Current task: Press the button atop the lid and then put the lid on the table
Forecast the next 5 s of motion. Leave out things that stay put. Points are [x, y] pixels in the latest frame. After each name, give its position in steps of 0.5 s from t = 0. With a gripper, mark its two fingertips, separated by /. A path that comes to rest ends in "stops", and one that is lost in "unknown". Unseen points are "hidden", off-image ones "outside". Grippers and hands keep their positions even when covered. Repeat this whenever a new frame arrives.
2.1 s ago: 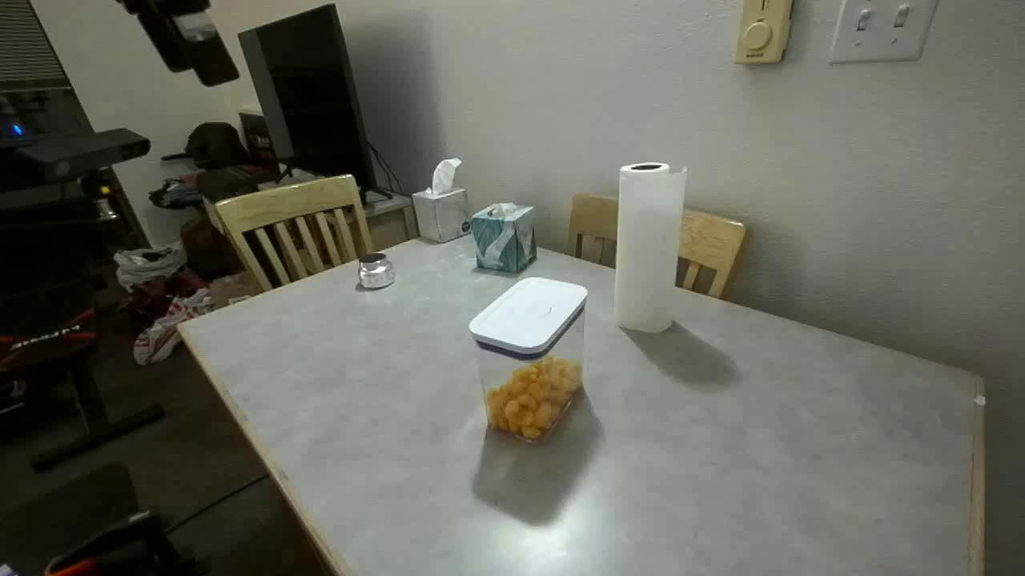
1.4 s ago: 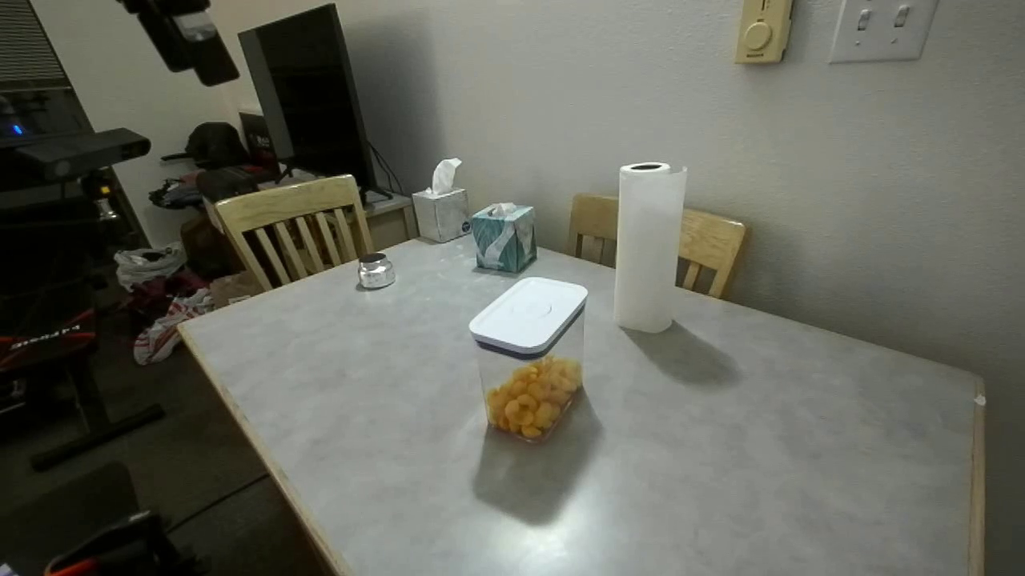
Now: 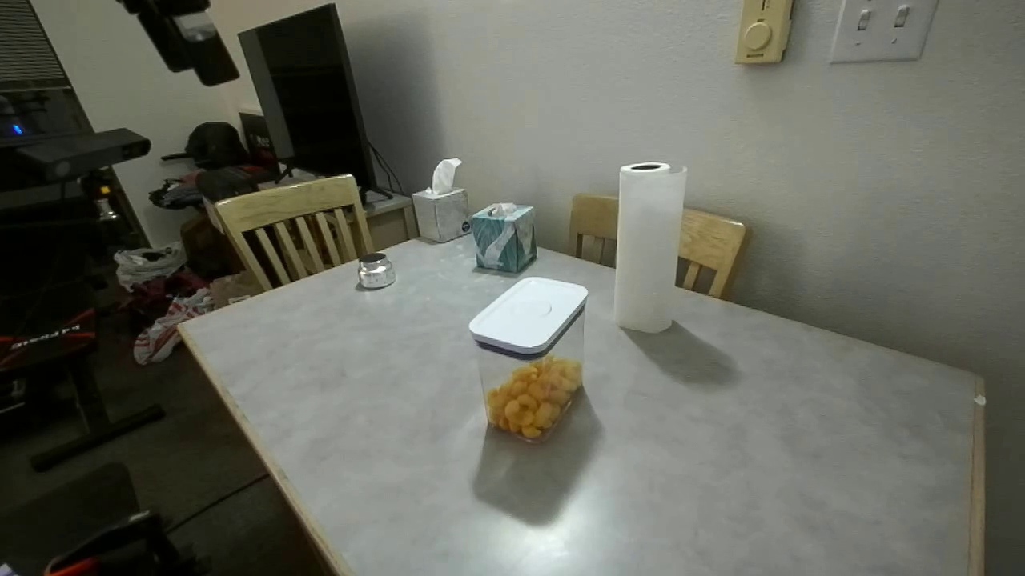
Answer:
gripper: [225, 74]/[189, 65] [230, 81]/[193, 71] [291, 119]/[234, 95] [417, 154]/[337, 118] [421, 154]/[342, 121] [485, 153]/[400, 126] [566, 181]/[484, 157] [569, 176]/[487, 154] [583, 205]/[505, 182] [617, 247]/[545, 228] [602, 245]/[537, 224]

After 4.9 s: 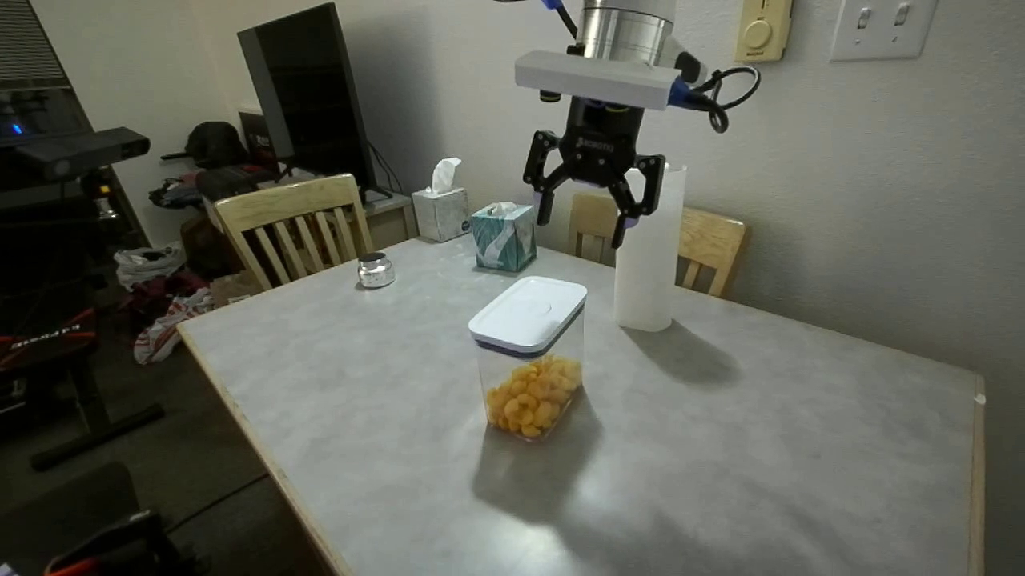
white push-button lid: [528, 317] [528, 317] [528, 317] [528, 317] [528, 317] [528, 317] [528, 317] [528, 317] [528, 317] [513, 308] [509, 306]
clear snack container: [530, 365] [530, 365] [530, 365] [530, 365] [530, 365] [530, 365] [530, 365] [530, 365] [530, 365] [516, 353] [512, 350]
gripper: [615, 249]/[547, 230] [583, 241]/[522, 218] [580, 242]/[519, 218] [559, 252]/[525, 237] [535, 256]/[534, 256] [527, 272]/[526, 271] [525, 291]/[525, 291] [529, 311]/[528, 311] [542, 313]/[542, 313] [526, 302]/[526, 302] [525, 299]/[524, 299]

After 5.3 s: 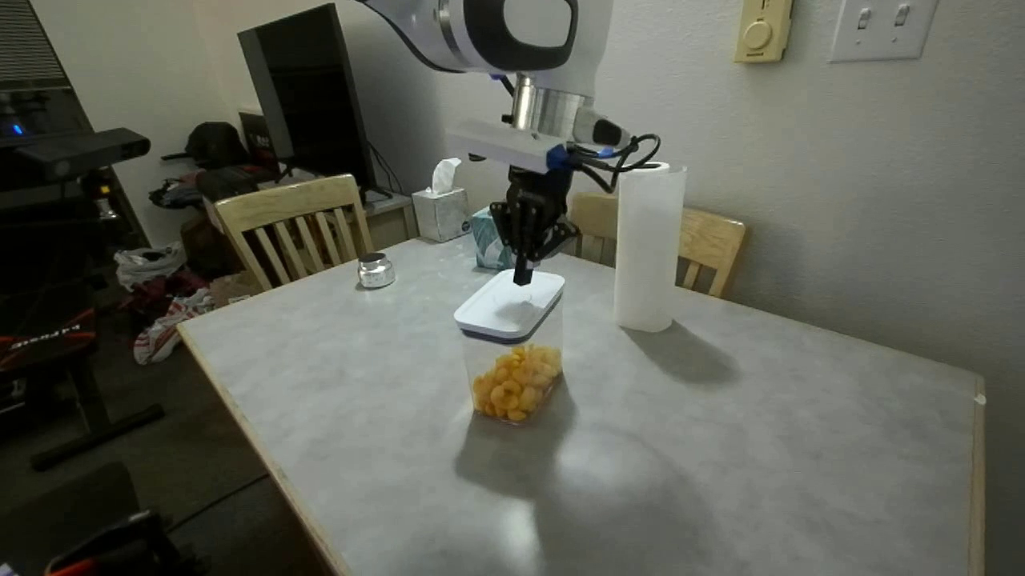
gripper: [523, 286]/[523, 286] [517, 279]/[517, 279] [509, 299]/[509, 299] [515, 277]/[514, 277] [531, 252]/[505, 244] [557, 269]/[501, 250] [564, 292]/[507, 273] [557, 287]/[502, 269] [551, 288]/[501, 269] [541, 290]/[499, 273] [536, 291]/[485, 271]

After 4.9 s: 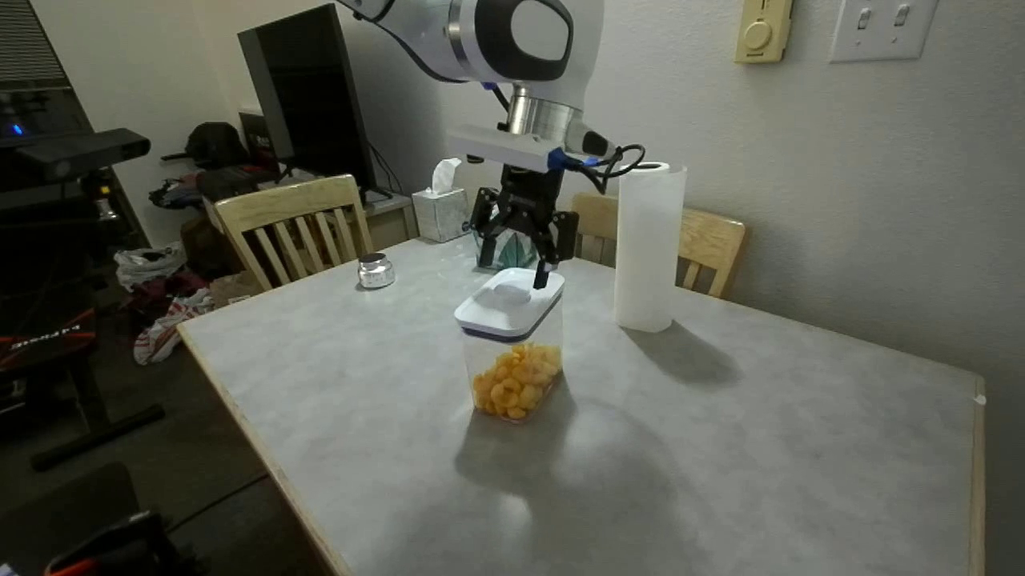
gripper: [539, 289]/[488, 268] [535, 294]/[483, 274] [529, 300]/[479, 279] [567, 295]/[516, 286] [573, 293]/[524, 284] [571, 293]/[526, 283] [569, 292]/[526, 281] [561, 296]/[518, 282] [567, 300]/[517, 287] [555, 298]/[506, 284] [541, 297]/[499, 284]

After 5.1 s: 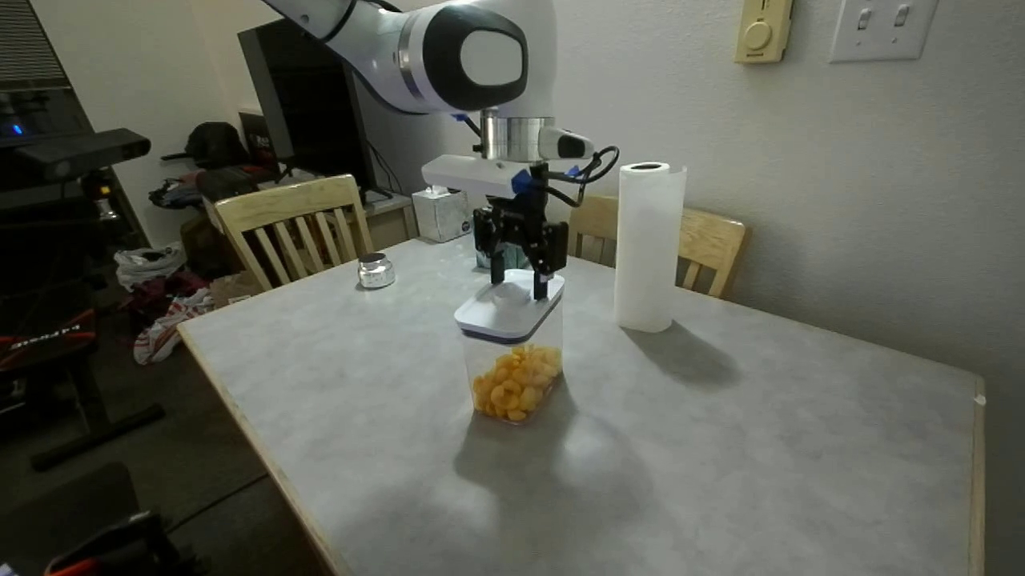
white push-button lid: [509, 306] [505, 306] [505, 306] [509, 282] [512, 250] [511, 237] [503, 240] [496, 244] [484, 260] [471, 283] [477, 303]
gripper: [540, 297]/[499, 284] [529, 297]/[503, 288] [529, 297]/[503, 288] [534, 275]/[506, 269] [536, 238]/[507, 235] [542, 222]/[516, 221] [533, 225]/[508, 221] [516, 233]/[493, 227] [495, 256]/[474, 245] [490, 282]/[467, 271] [497, 303]/[473, 292]

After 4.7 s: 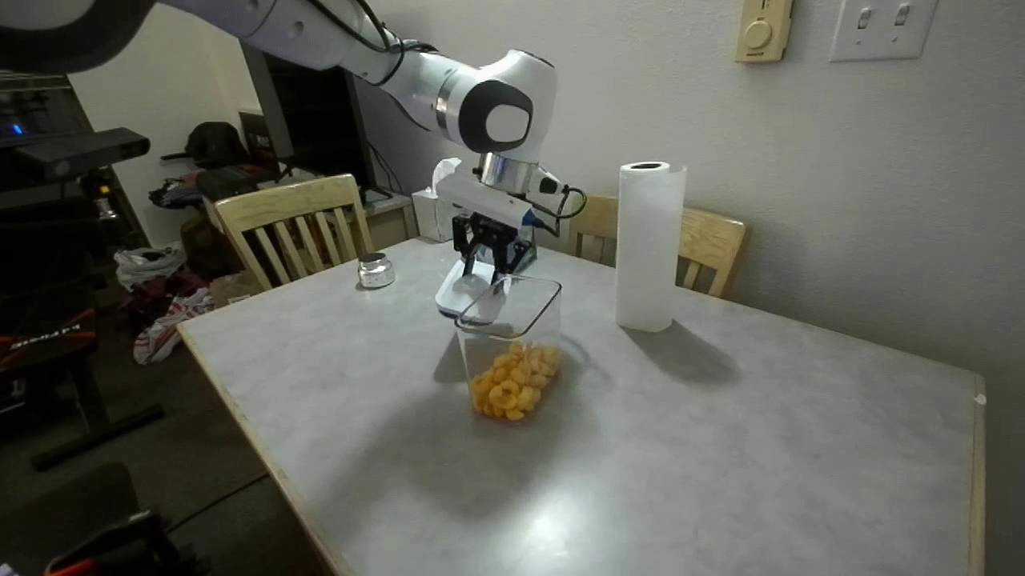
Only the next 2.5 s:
white push-button lid: [474, 291] [479, 307] [476, 302] [466, 324] [463, 333] [464, 333]
gripper: [493, 290]/[469, 279] [497, 306]/[475, 294] [494, 305]/[475, 292] [502, 297]/[470, 277] [513, 286]/[477, 264] [531, 263]/[492, 245]

